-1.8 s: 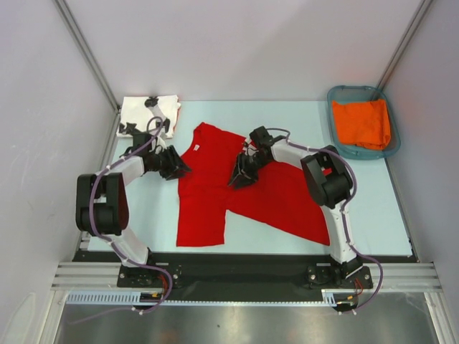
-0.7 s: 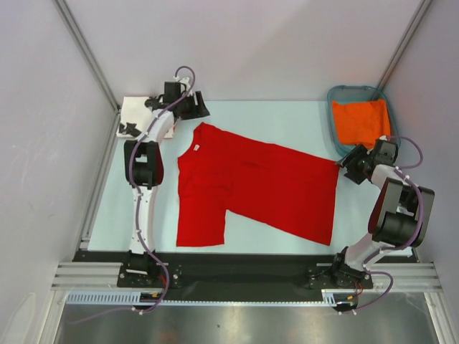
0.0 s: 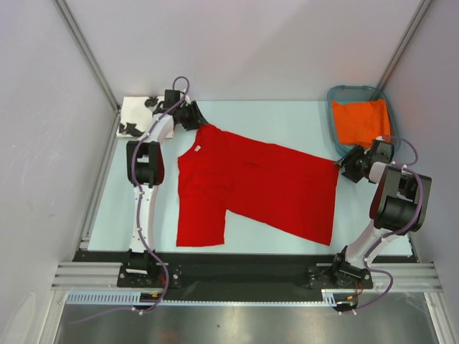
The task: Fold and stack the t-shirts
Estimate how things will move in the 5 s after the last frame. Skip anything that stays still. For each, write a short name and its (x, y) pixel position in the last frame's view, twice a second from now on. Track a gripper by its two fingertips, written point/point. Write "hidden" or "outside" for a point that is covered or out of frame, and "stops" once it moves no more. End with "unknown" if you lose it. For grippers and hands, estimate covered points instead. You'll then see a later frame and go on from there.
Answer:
robot's left gripper: (202, 127)/(208, 124) (203, 126)/(203, 126) (203, 124)/(203, 124) (193, 118)/(202, 113) (173, 171)/(183, 167) (176, 224)/(185, 218) (177, 226)/(184, 221) (177, 225)/(180, 223) (179, 214)/(179, 214) (181, 203)/(181, 203) (182, 202)/(182, 202)
robot's right gripper: (335, 164)/(343, 173) (334, 164)/(338, 169) (340, 168)/(340, 168) (344, 165)/(354, 174) (323, 178)/(335, 186) (304, 201)/(315, 209) (309, 204)/(320, 213) (312, 210)/(321, 219) (323, 228)/(329, 235) (321, 235)/(327, 243) (324, 238)/(325, 240)

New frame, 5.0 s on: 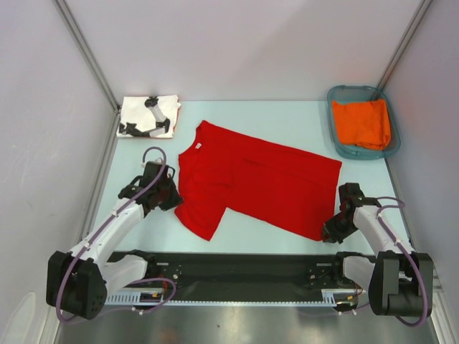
red t-shirt: (254, 182) (254, 179) (259, 171) (261, 166) stops
robot's left gripper: (182, 202)/(182, 202) (182, 189)/(182, 189) (194, 147)/(194, 147) (207, 121)/(207, 121) (206, 121)/(206, 121) (204, 126)/(204, 126) (201, 124)/(201, 124) (200, 125)/(200, 125) (198, 126)/(204, 124) (195, 143)/(199, 141) (194, 157)/(196, 156)
robot's right gripper: (324, 238)/(325, 240) (326, 230)/(326, 230) (329, 213)/(329, 213) (331, 192)/(331, 192) (332, 186)/(332, 186) (332, 188)/(332, 188) (332, 188)/(333, 188) (332, 185)/(336, 189) (326, 170)/(335, 176) (317, 174)/(323, 177) (324, 191)/(329, 195)

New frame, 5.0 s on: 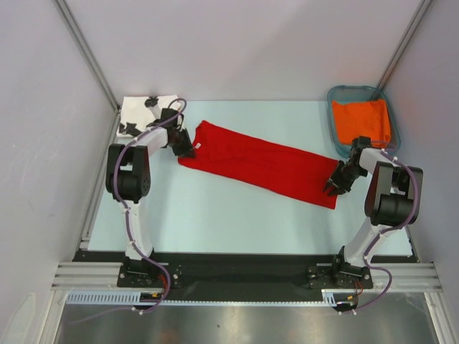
red t-shirt: (262, 166) (262, 166) (262, 166) (262, 166) (262, 166) (262, 165) (261, 161) (254, 155) (248, 152) stops
robot's left gripper: (193, 157)/(195, 156) (198, 139)/(203, 137) (233, 155)/(236, 152) (212, 149)/(221, 145) (178, 171)/(188, 162) (185, 166)/(190, 159) (187, 138)/(187, 138) (187, 114)/(191, 112) (168, 130)/(178, 124) (235, 198)/(244, 192) (262, 203)/(269, 196)
robot's right gripper: (324, 191)/(329, 195) (318, 181)/(326, 185) (315, 181)/(325, 187) (325, 182)/(337, 189) (283, 151)/(296, 155) (271, 128)/(283, 131) (274, 123)/(285, 126) (278, 138)/(289, 142) (293, 153)/(304, 159) (297, 163)/(310, 169) (303, 168)/(315, 174)

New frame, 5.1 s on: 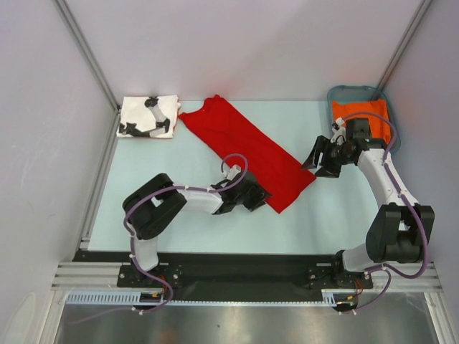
red t-shirt: (248, 152) (248, 152) (246, 159) (239, 177) (233, 183) (233, 183) (233, 183) (233, 183) (233, 183) (234, 178) (235, 175)
robot's left gripper: (265, 202)/(271, 195) (267, 203)/(270, 199) (266, 204)/(266, 204) (232, 233)/(232, 233) (200, 244)/(207, 241) (189, 178)/(199, 173) (189, 129)/(198, 124) (189, 125)/(197, 121) (194, 121)/(196, 120) (205, 113)/(206, 111) (198, 115)/(206, 110)
robot's right gripper: (302, 168)/(315, 174) (303, 167)/(315, 174) (303, 168)/(316, 174) (284, 198)/(296, 202) (262, 183)/(274, 187) (248, 136)/(256, 141) (243, 123)/(248, 127) (241, 124)/(244, 127) (243, 126)/(243, 126) (254, 122)/(254, 122) (262, 118)/(268, 122)

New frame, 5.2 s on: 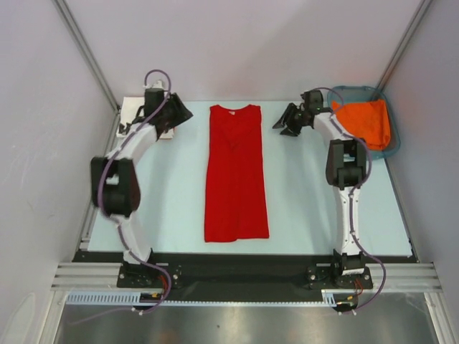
red t-shirt: (235, 175) (235, 175) (235, 175) (235, 175) (235, 175) (235, 175) (235, 171) (235, 151) (235, 147) stops
robot's left gripper: (183, 120)/(193, 115) (190, 202)/(201, 196) (198, 230)/(205, 227) (202, 234)/(206, 231) (204, 237)/(208, 234) (205, 237)/(206, 236) (205, 230)/(205, 230) (205, 162)/(205, 162) (210, 144)/(210, 144) stops
robot's right gripper: (274, 128)/(281, 133) (268, 192)/(277, 196) (265, 232)/(272, 236) (264, 231)/(270, 235) (264, 231)/(269, 234) (265, 234)/(267, 235) (266, 227)/(266, 227) (257, 155)/(257, 155) (260, 148)/(260, 148) (259, 145)/(259, 145) (262, 143)/(262, 143)

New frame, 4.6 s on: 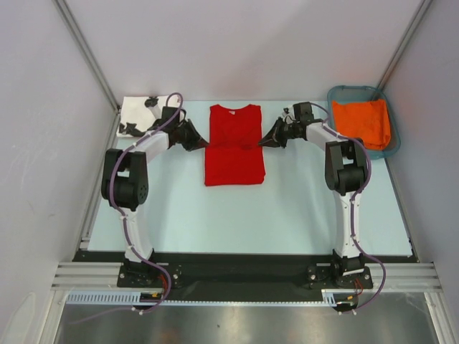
robot's left gripper: (208, 145)/(208, 145) (209, 142)/(209, 142) (208, 141)/(208, 141) (195, 140)/(201, 137) (216, 172)/(219, 170) (213, 179)/(217, 177) (224, 148)/(226, 146) (221, 138)/(224, 135) (196, 157)/(204, 150) (201, 193)/(205, 182) (204, 185)/(206, 176)
robot's right gripper: (259, 145)/(259, 145) (261, 141)/(261, 141) (260, 141)/(260, 141) (266, 135)/(271, 141) (253, 172)/(253, 172) (264, 178)/(264, 178) (242, 142)/(242, 143) (260, 138)/(261, 139) (264, 156)/(270, 161) (257, 179)/(263, 189) (258, 176)/(260, 184)

